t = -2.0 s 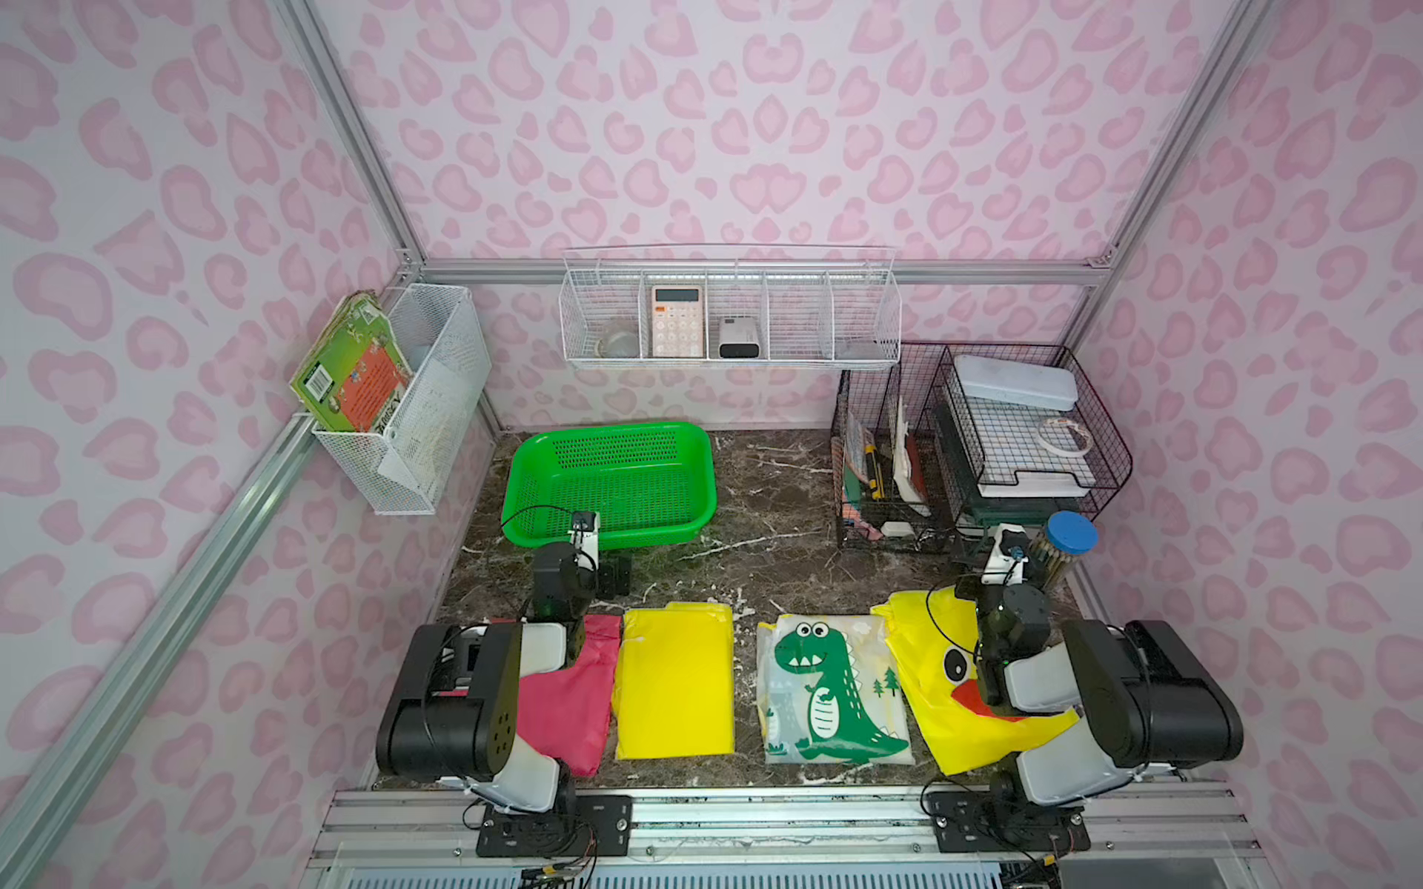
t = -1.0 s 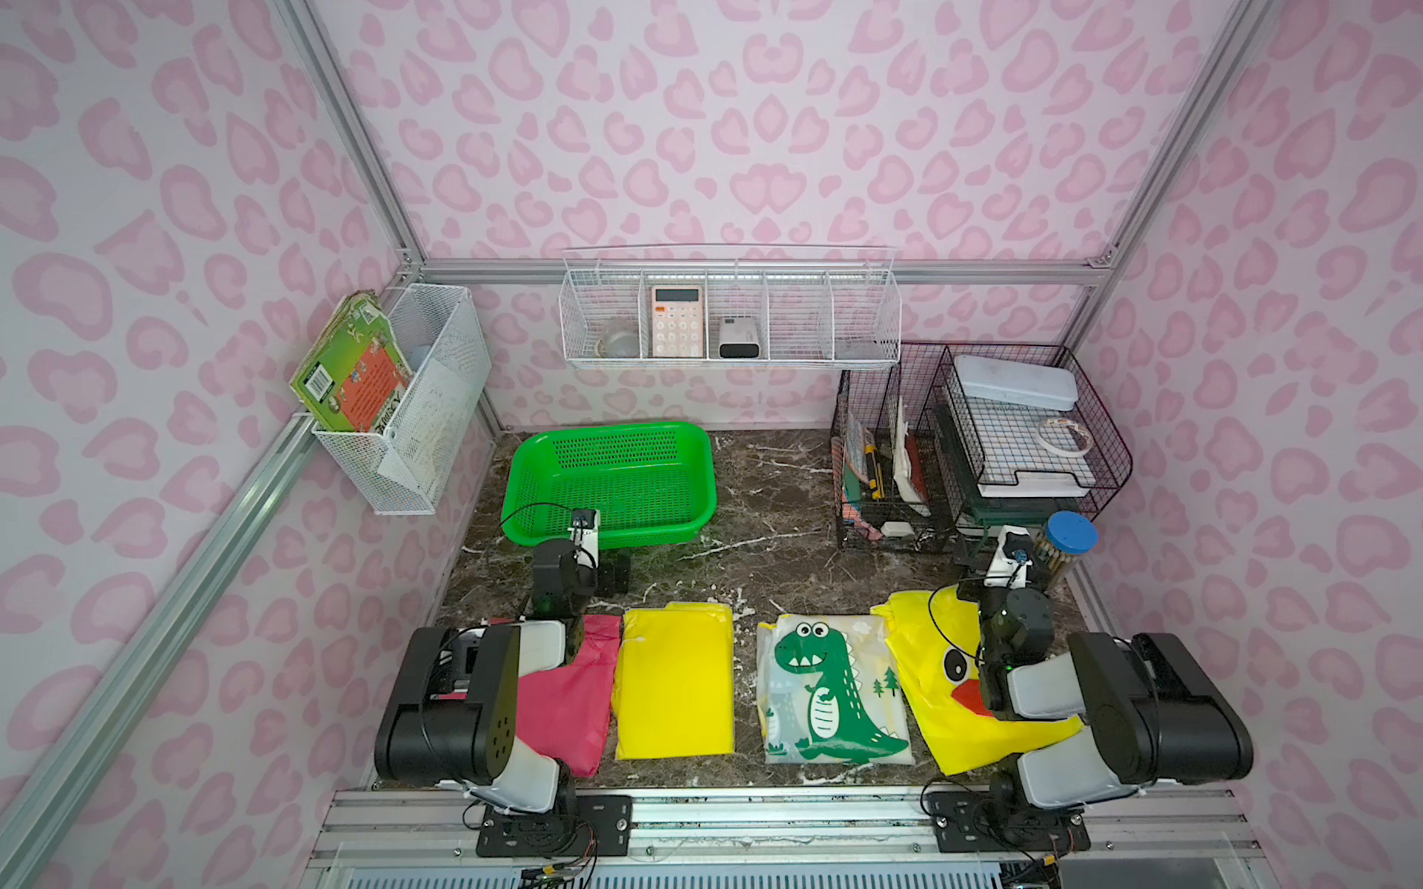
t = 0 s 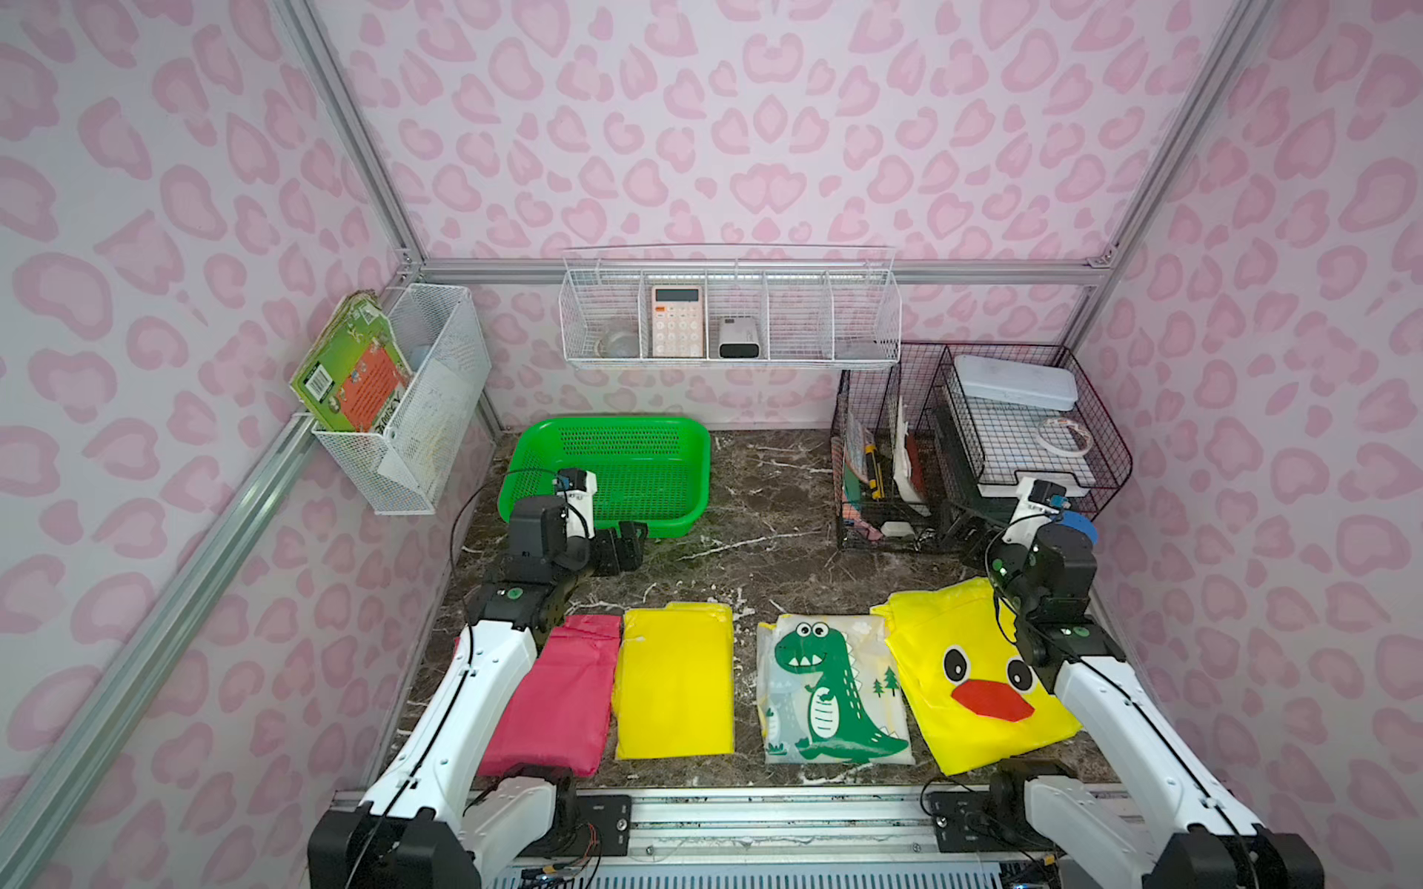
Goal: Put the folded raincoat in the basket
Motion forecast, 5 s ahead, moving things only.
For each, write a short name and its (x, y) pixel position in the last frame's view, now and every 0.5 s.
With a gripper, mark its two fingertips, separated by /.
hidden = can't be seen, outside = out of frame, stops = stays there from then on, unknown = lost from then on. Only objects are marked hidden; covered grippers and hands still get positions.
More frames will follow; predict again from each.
green plastic basket: (607, 473) (607, 473) (607, 473) (607, 473) (607, 473) (607, 473) (607, 473) (607, 473) (607, 476) (623, 493) (658, 513)
robot's left gripper: (596, 532)/(646, 528) (670, 606)/(716, 603) (734, 667)/(782, 668) (745, 684)/(792, 685) (751, 691)/(795, 690) (757, 679)/(801, 680) (712, 576)/(766, 581) (675, 509)/(723, 520) (688, 517)/(733, 529) (710, 544)/(754, 551) (753, 561)/(798, 567)
robot's right gripper: (945, 504)/(993, 521) (848, 586)/(893, 589) (851, 638)/(901, 644) (850, 660)/(899, 667) (853, 685)/(901, 691) (849, 685)/(896, 691) (848, 649)/(897, 656) (845, 614)/(895, 623) (838, 596)/(889, 604) (842, 592)/(892, 602) (847, 603)/(897, 614)

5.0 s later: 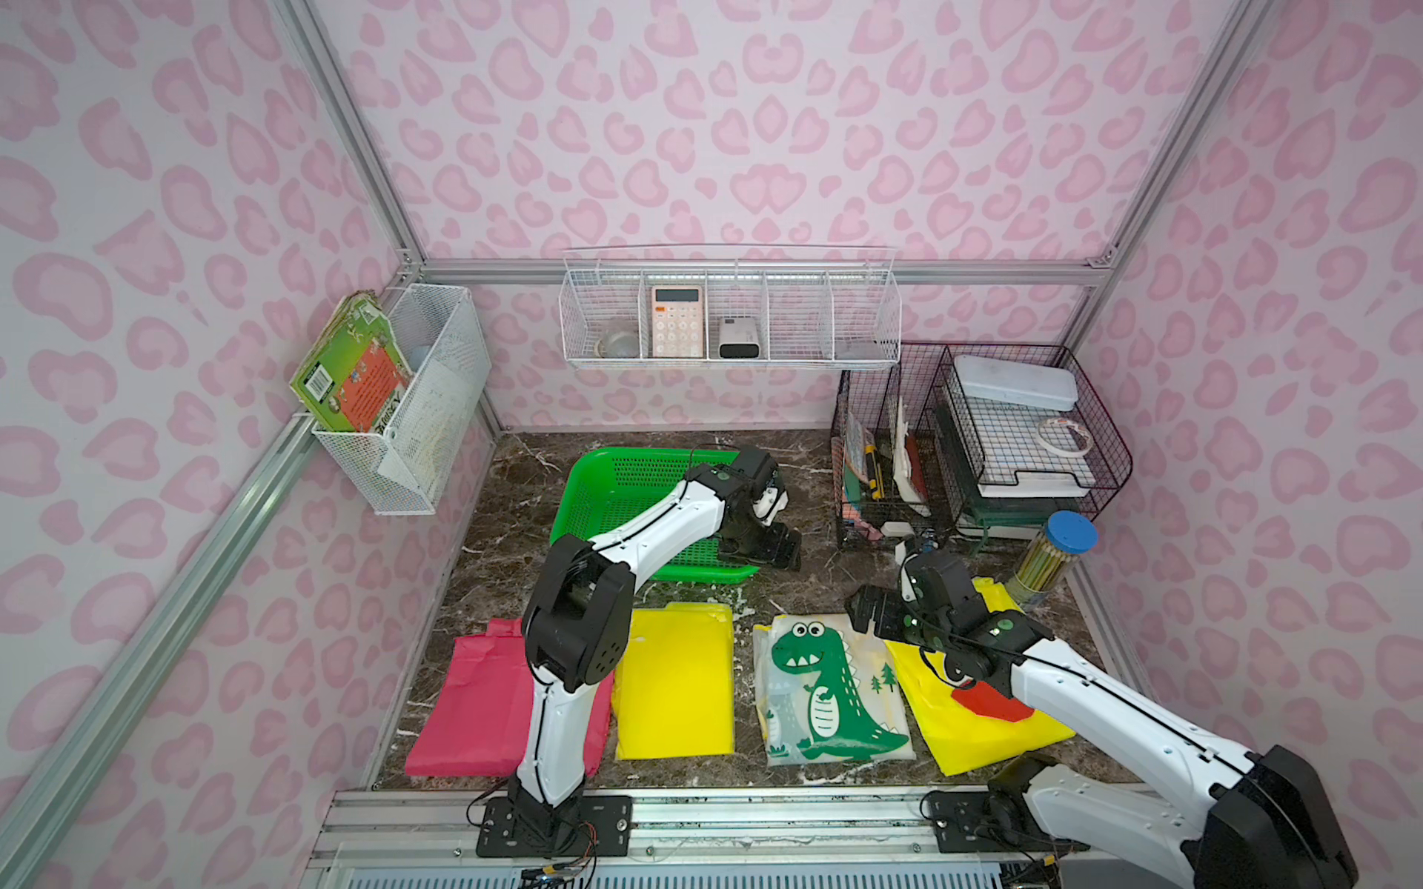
folded dinosaur raincoat: (832, 689) (832, 689) (832, 689) (832, 689) (832, 689) (829, 689) (829, 693) (823, 652) (801, 569) (741, 496) (714, 505)
robot's left gripper: (753, 561)/(798, 567) (770, 556)/(815, 563) (734, 526)/(786, 538) (729, 630)/(783, 632) (749, 688)/(798, 687) (754, 703)/(797, 701) (774, 706)/(777, 706) (794, 688)/(797, 688) (777, 597)/(781, 596) (698, 510)/(701, 508) (656, 502)/(658, 501)
robot's right gripper: (847, 603)/(897, 614) (853, 625)/(903, 637) (853, 632)/(902, 644) (851, 662)/(899, 673) (846, 676)/(891, 685) (846, 678)/(885, 685) (865, 683)/(866, 683) (870, 666)/(872, 666) (857, 585)/(859, 586) (776, 489)/(778, 490) (729, 484)/(731, 485)

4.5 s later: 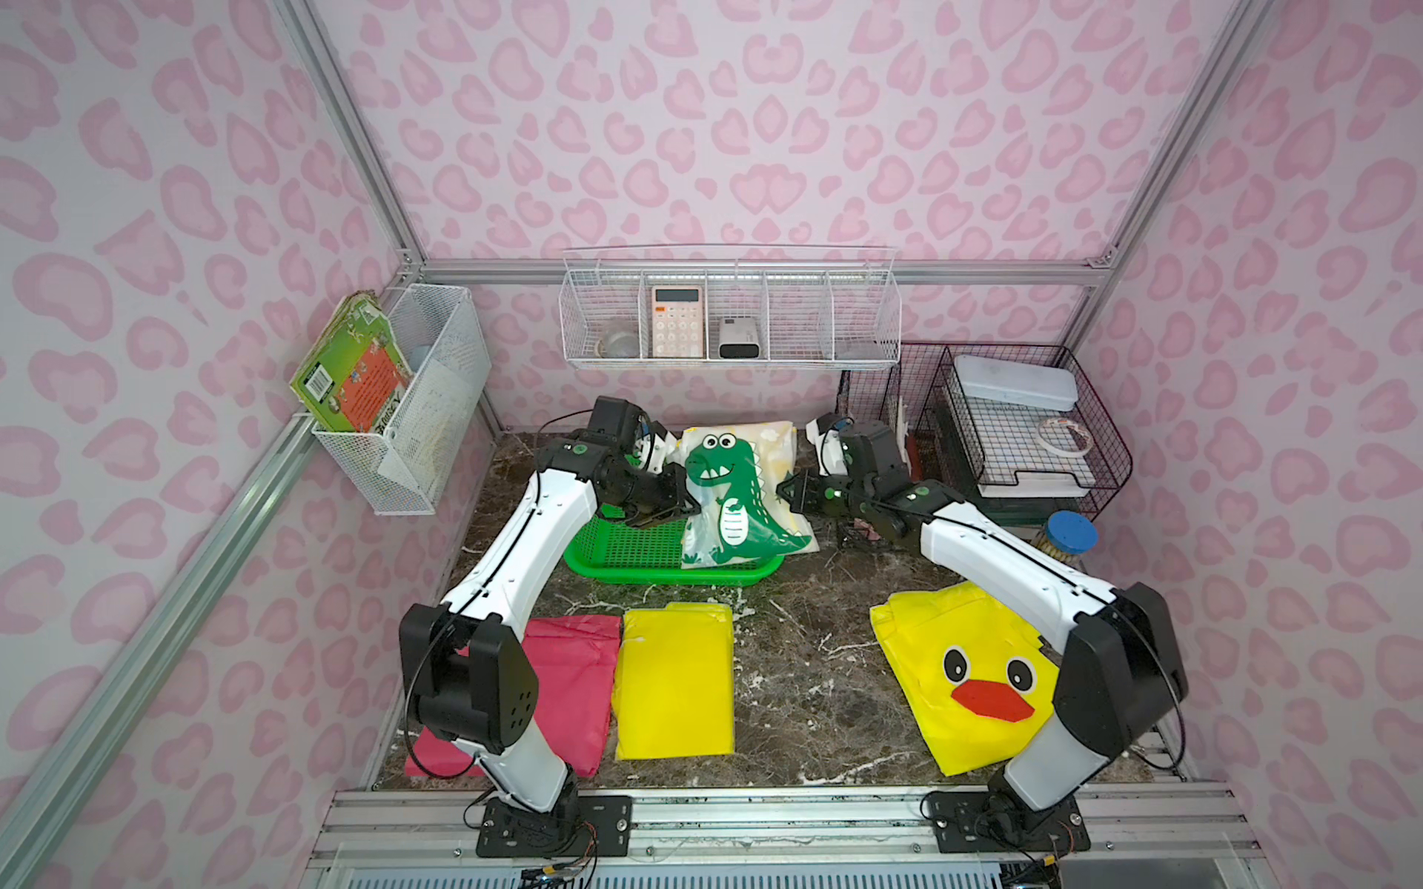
folded dinosaur raincoat: (740, 496) (714, 505) (688, 514) (680, 525) stops
folded plain yellow raincoat: (676, 682) (676, 682) (676, 682) (676, 682) (676, 682) (676, 682) (676, 682) (676, 682) (676, 682) (696, 684) (725, 687)
robot's left gripper: (698, 510)/(701, 508) (656, 502)/(658, 501) (646, 519)/(649, 518) (635, 520)/(659, 508) (619, 517)/(657, 501) (617, 511)/(659, 493) (616, 583)/(665, 565) (623, 643)/(678, 629) (624, 653)/(680, 641) (625, 660)/(681, 648) (645, 672)/(700, 664)
robot's right gripper: (776, 489)/(778, 490) (729, 484)/(731, 485) (717, 516)/(719, 516) (703, 520)/(723, 522) (704, 511)/(733, 513) (695, 518)/(726, 514) (714, 630)/(745, 616) (718, 676)/(748, 664) (712, 678)/(735, 669) (729, 673)/(731, 672) (777, 678)/(778, 678)

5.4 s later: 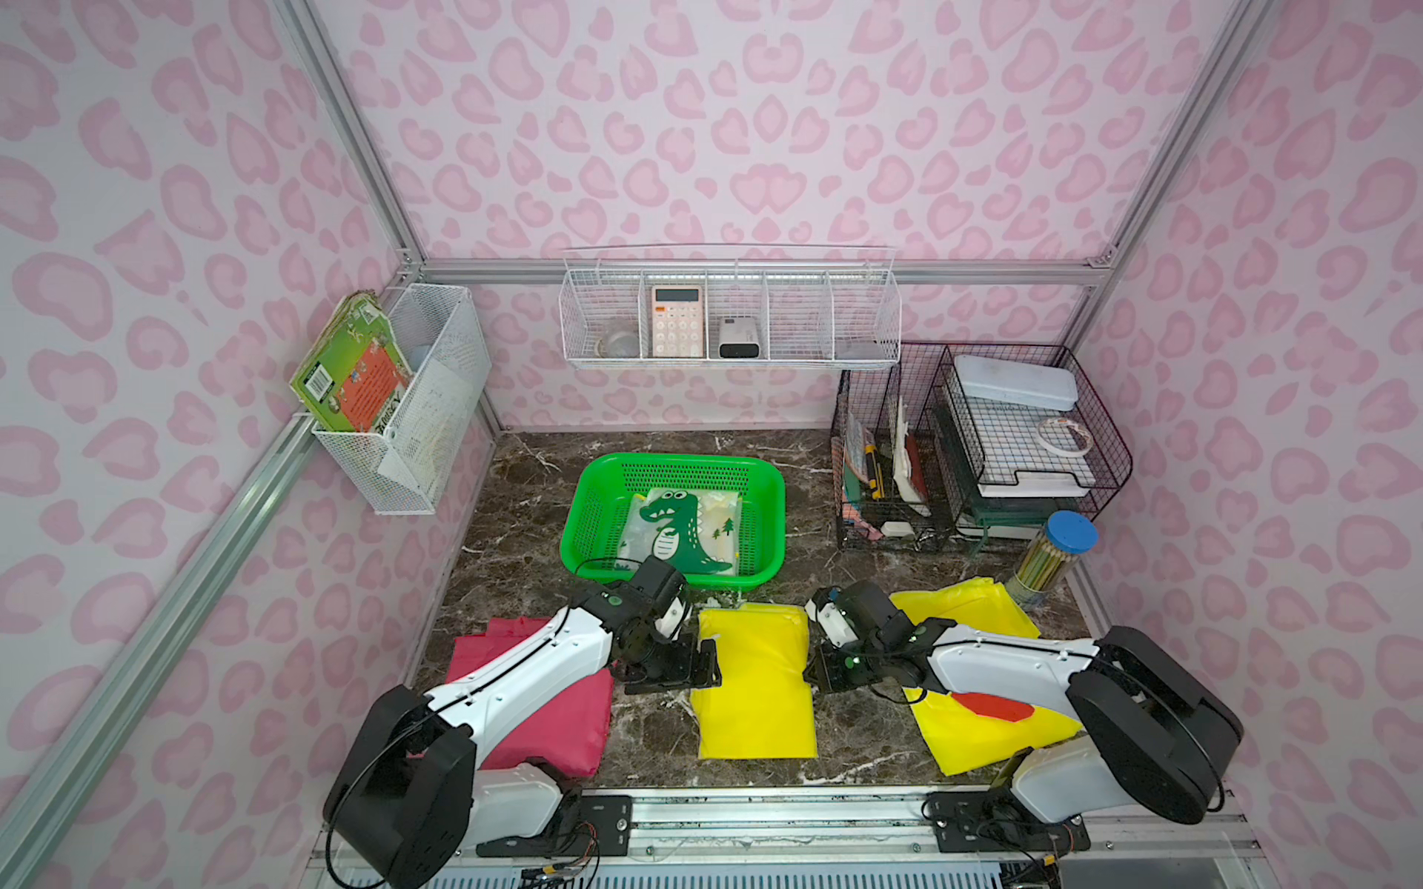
folded plain yellow raincoat: (754, 682) (754, 682) (758, 685) (757, 693) (755, 684) (743, 636) (712, 563) (696, 517) (689, 512) (684, 519) (683, 522)
robot's left gripper: (667, 687)/(719, 682) (690, 689)/(720, 685) (712, 687)/(715, 686) (716, 695)/(718, 695) (710, 685)/(713, 685) (717, 641)/(719, 641) (688, 562)/(690, 561) (663, 514)/(665, 513) (660, 503)/(662, 502) (654, 515)/(656, 514) (623, 508)/(663, 494)
robot's right gripper: (804, 677)/(805, 677) (804, 678)/(805, 678) (807, 680)/(808, 680) (805, 683)/(805, 683) (808, 673)/(808, 672) (793, 631)/(793, 631) (757, 553)/(757, 552) (738, 508)/(738, 508) (728, 508)/(729, 508) (722, 521)/(735, 521) (714, 502)/(737, 501)

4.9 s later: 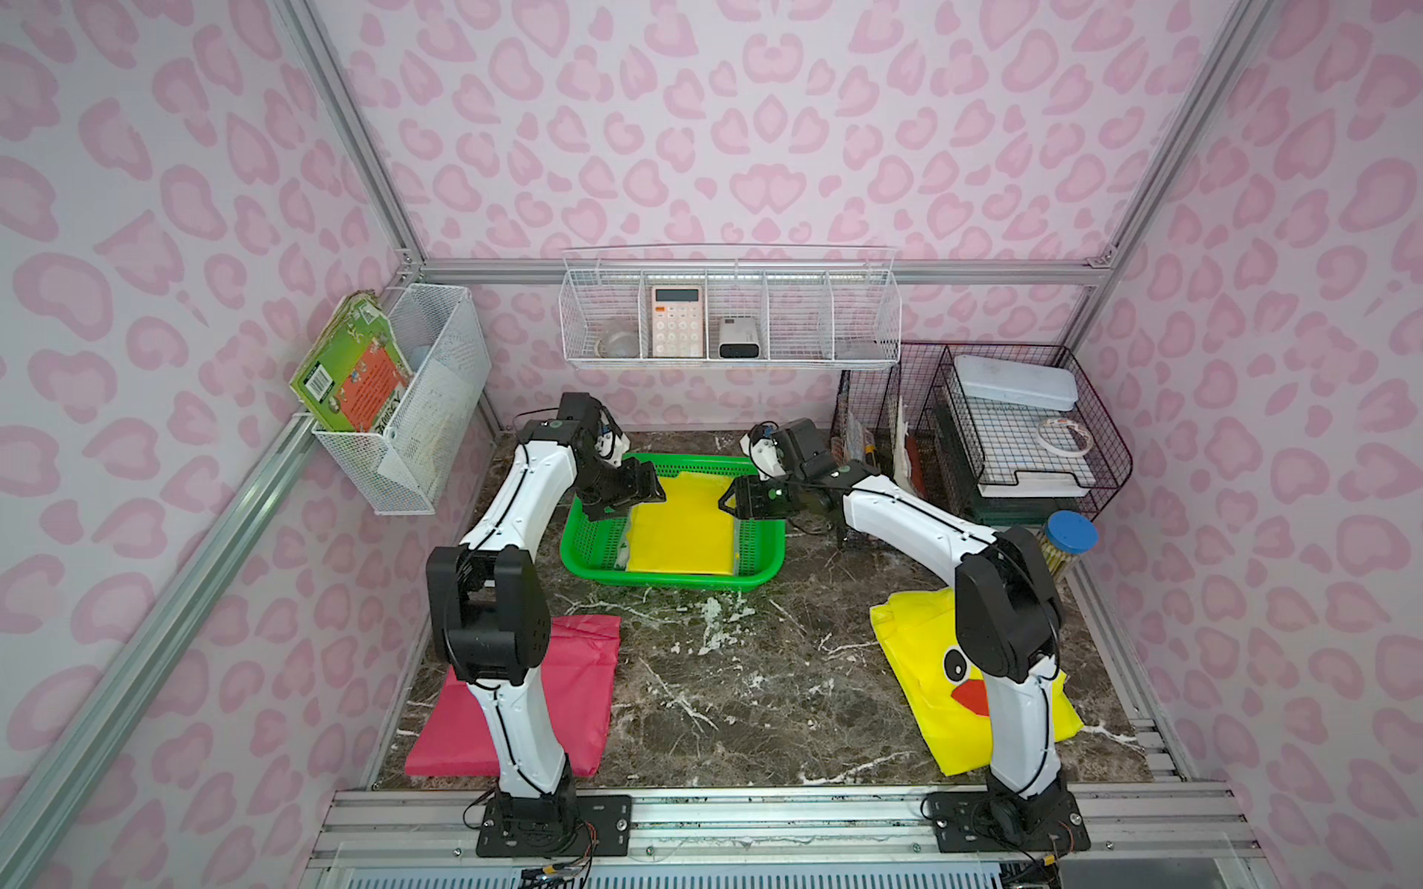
folded yellow duck raincoat: (974, 676) (974, 676) (974, 676) (974, 676) (974, 676) (974, 676) (974, 676) (974, 676) (980, 677) (964, 672) (916, 668)
robot's left gripper: (626, 512)/(664, 497) (647, 536)/(682, 517) (658, 560)/(691, 538) (654, 538)/(688, 519) (651, 521)/(689, 505) (716, 583)/(764, 581) (812, 632)/(864, 640) (861, 651)/(911, 657) (893, 652)/(923, 655) (889, 659)/(891, 659) (839, 639)/(841, 639)
robot's right gripper: (719, 505)/(741, 505) (691, 530)/(713, 527) (698, 550)/(719, 547) (695, 531)/(717, 529) (708, 518)/(731, 515) (797, 549)/(821, 550) (910, 569)/(941, 585) (924, 575)/(954, 596) (925, 570)/(954, 590) (924, 570)/(953, 590) (901, 587)/(931, 604)

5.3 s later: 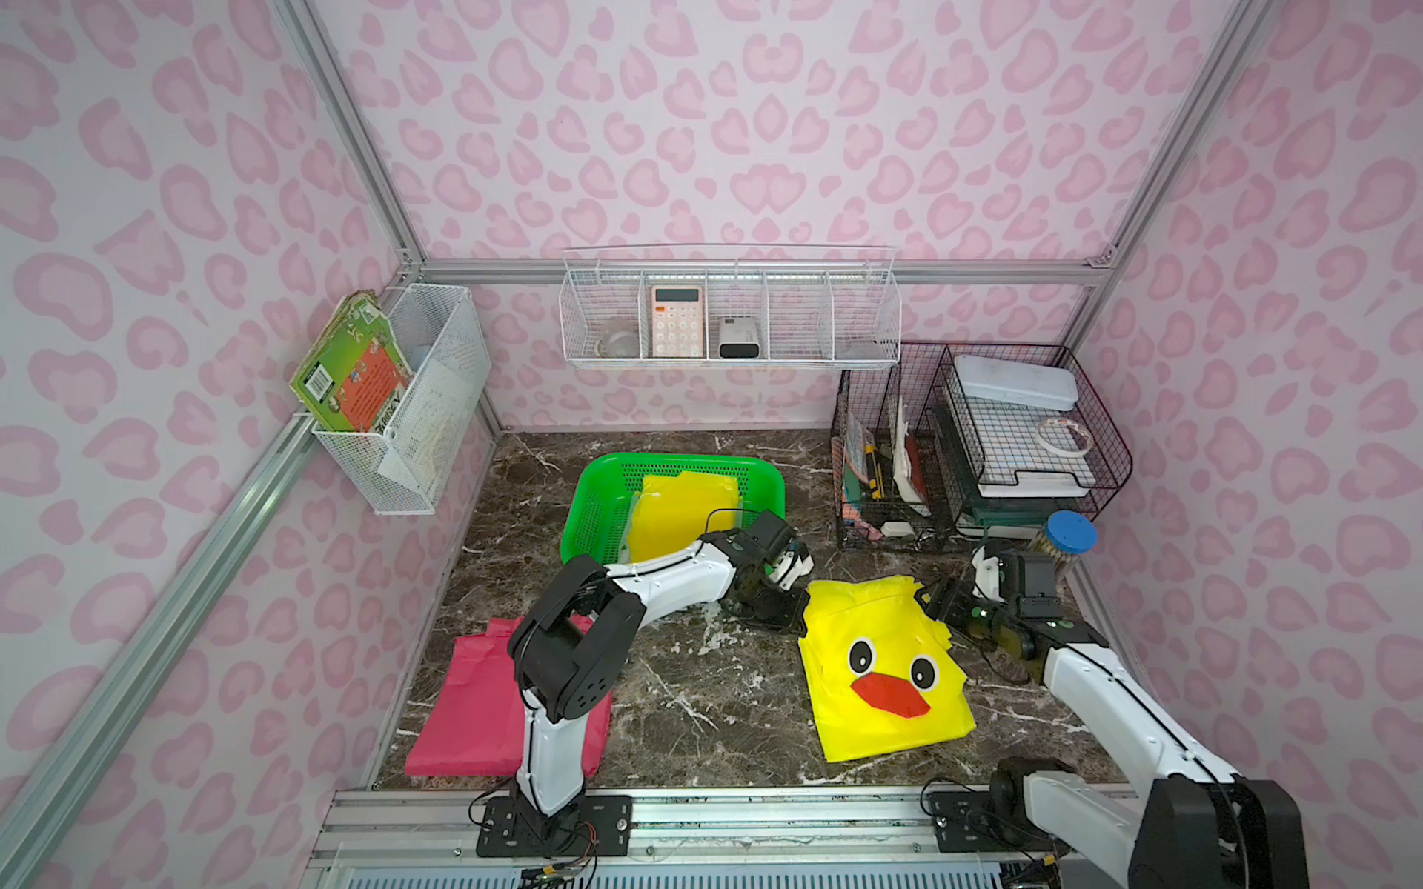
folded yellow duck raincoat: (881, 667) (874, 665) (877, 664) (882, 652) (850, 607) (772, 547) (713, 505) (674, 507) stops
robot's left gripper: (804, 634)/(806, 634) (798, 625)/(800, 626) (801, 629)/(802, 629) (823, 627)/(825, 627) (800, 574)/(803, 575) (715, 511)/(716, 510) (646, 472)/(648, 471) (618, 476)/(619, 475) (604, 483)/(628, 466) (614, 479)/(642, 462) (650, 524)/(674, 504)
robot's right gripper: (916, 595)/(947, 614) (917, 623)/(948, 646) (918, 638)/(928, 645) (930, 615)/(931, 616) (890, 579)/(891, 580) (824, 533)/(825, 533) (767, 485)/(768, 486) (728, 493)/(729, 493) (717, 481)/(738, 487) (715, 483)/(741, 486) (694, 526)/(718, 528)

